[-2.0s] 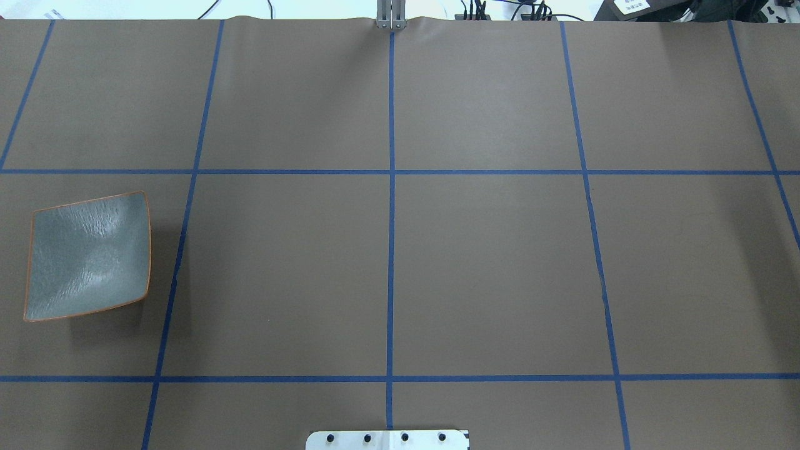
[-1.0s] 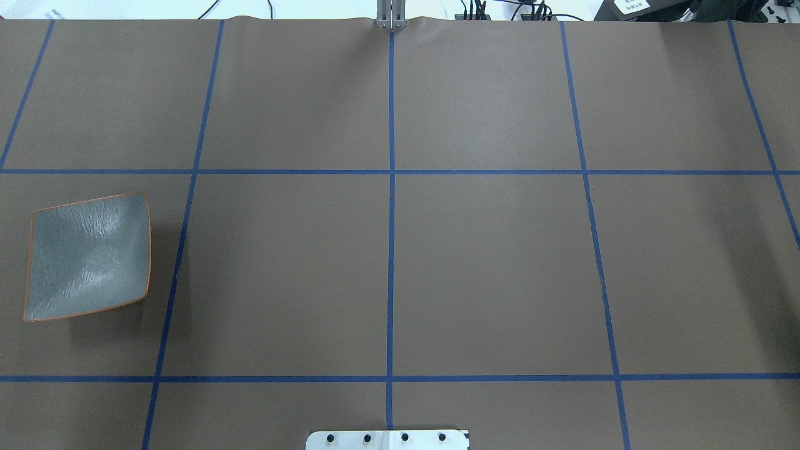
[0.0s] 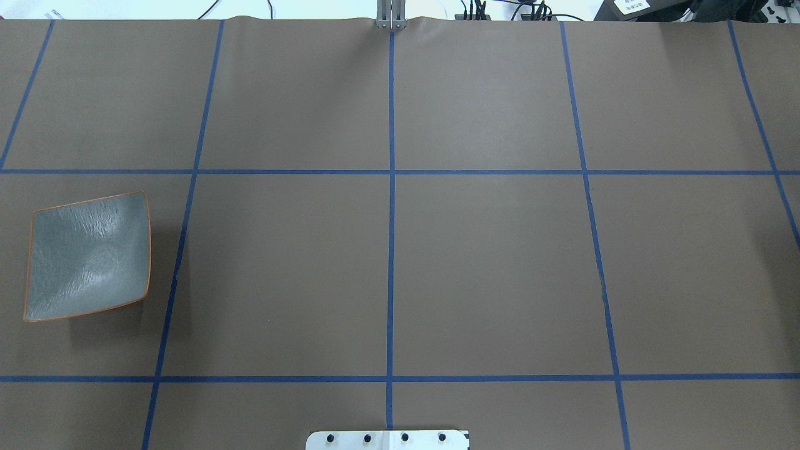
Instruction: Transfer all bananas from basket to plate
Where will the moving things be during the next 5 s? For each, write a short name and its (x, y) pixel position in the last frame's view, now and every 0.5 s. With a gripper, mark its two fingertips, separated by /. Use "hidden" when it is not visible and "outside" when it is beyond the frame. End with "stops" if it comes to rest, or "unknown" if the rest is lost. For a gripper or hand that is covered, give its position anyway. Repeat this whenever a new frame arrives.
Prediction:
yellow banana: hidden hidden hidden hidden hidden (775, 93) (703, 94) (582, 103) (477, 122) (398, 136) (353, 134)
robot's left gripper: outside outside outside outside outside outside outside outside outside (45, 87)/(89, 56) (141, 106)/(183, 63)
robot's right gripper: outside outside outside outside outside outside (694, 98)/(708, 84) (559, 108)/(576, 98) (459, 125)/(478, 116) (382, 140)/(404, 130) (345, 140)/(367, 125)

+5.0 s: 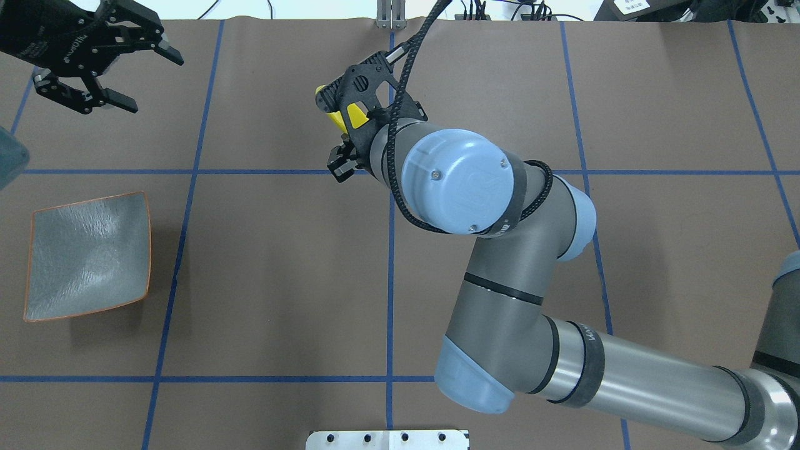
yellow banana: (354, 134) (321, 137) (302, 144) (291, 147) (289, 148) (281, 156) (255, 172) (169, 208) (100, 237) (67, 248) (77, 255)
robot's left gripper: (139, 105)/(182, 63) (220, 124)/(262, 79) (241, 132)/(284, 86) (257, 148)/(300, 106) (275, 147)/(299, 124) (275, 146)/(294, 128) (239, 159)/(258, 142) (156, 187)/(176, 177) (83, 216)/(106, 210) (41, 229)/(67, 227) (67, 231)/(94, 231)
robot's right gripper: (346, 140)/(368, 125) (315, 149)/(336, 133) (296, 161)/(317, 144) (285, 162)/(307, 144) (283, 162)/(306, 144) (271, 163)/(309, 135) (322, 137)/(374, 104) (430, 100)/(478, 75) (516, 83)/(561, 56) (557, 85)/(600, 55) (562, 87)/(604, 58)

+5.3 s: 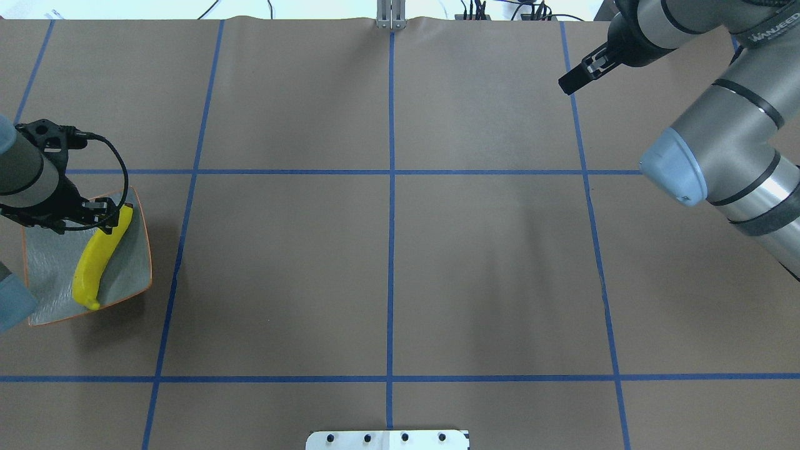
robot's left gripper: (69, 228)/(106, 229) (69, 213)/(124, 215) (82, 201)/(138, 204) (88, 196)/(144, 199) (96, 190)/(152, 193) (102, 185)/(158, 189) (105, 179)/(160, 185) stops
robot's right gripper: (563, 88)/(605, 58) (570, 91)/(612, 62) (667, 99)/(704, 68) outside outside outside outside outside outside outside outside

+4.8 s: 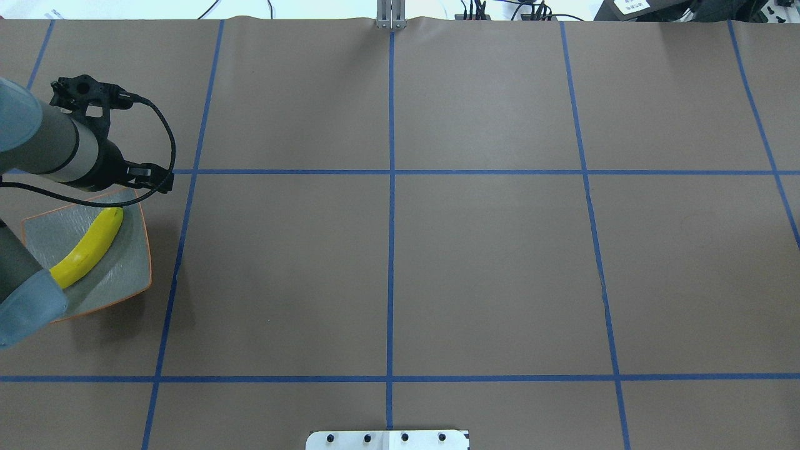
greenish-yellow banana: hidden hidden hidden hidden hidden hidden (731, 47) (613, 75) (495, 104) (390, 130) (352, 147)
robot's left gripper: (109, 180)/(165, 187) (110, 179)/(166, 186) (112, 179)/(167, 186) (116, 183)/(171, 190) (135, 176)/(189, 184) (170, 161)/(224, 169) (214, 149)/(269, 148) (257, 131)/(310, 110) (285, 118)/(330, 80) (299, 115)/(338, 69) (302, 117)/(341, 68)
robot's right gripper: outside outside outside outside outside outside (723, 75)/(739, 65) (539, 86)/(556, 76) (441, 120)/(459, 112) (377, 163)/(395, 156) (341, 179)/(360, 173)

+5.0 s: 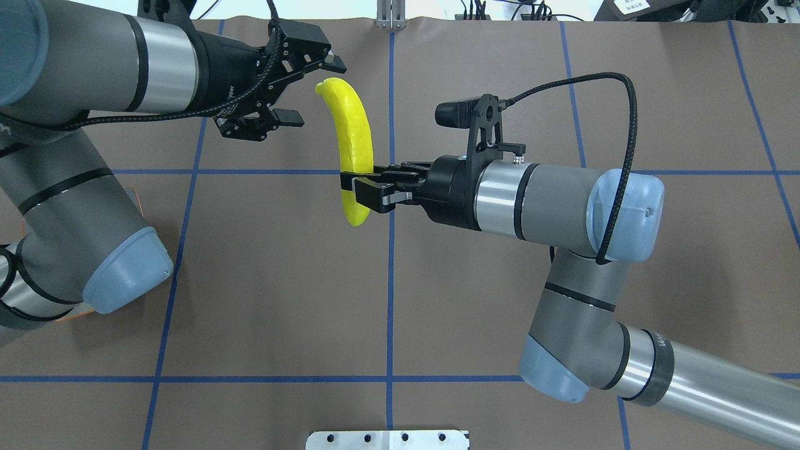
greenish-yellow banana: (352, 148) (335, 146) (330, 147) (324, 150) (290, 165) (205, 195) (109, 210) (91, 221) (93, 238) (97, 260) (98, 262)
robot's left gripper: (302, 117)/(341, 68) (310, 123)/(348, 76) (328, 120)/(353, 89) (336, 115)/(352, 96) (303, 133)/(318, 116) (211, 167)/(226, 155) (119, 188)/(138, 182) (91, 199)/(112, 196) (96, 213)/(125, 210) (83, 207)/(132, 207) (84, 201)/(134, 202)
robot's right gripper: (342, 179)/(361, 172) (321, 176)/(341, 170) (315, 173)/(335, 167) (312, 168)/(347, 162) (355, 131)/(402, 128) (475, 103)/(520, 96) (550, 99)/(594, 84) (581, 93)/(623, 76) (584, 92)/(625, 76) (610, 90)/(651, 72) (711, 106)/(751, 84)

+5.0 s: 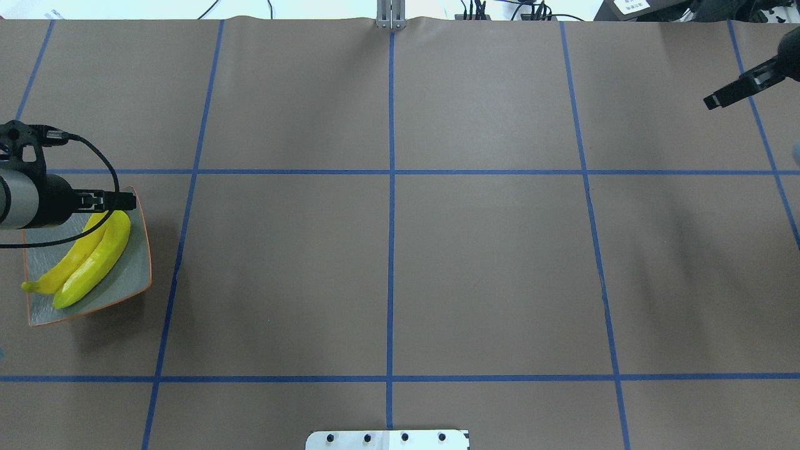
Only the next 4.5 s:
robot's left gripper: (84, 201)/(134, 202) (88, 198)/(138, 199) (93, 194)/(142, 196) (94, 193)/(143, 194) (94, 192)/(143, 193) (94, 192)/(144, 194) (95, 192)/(144, 193) (96, 193)/(145, 194) (96, 194)/(145, 194) (105, 189)/(154, 190)
robot's right gripper: (708, 106)/(748, 84) outside outside outside outside outside outside outside outside outside

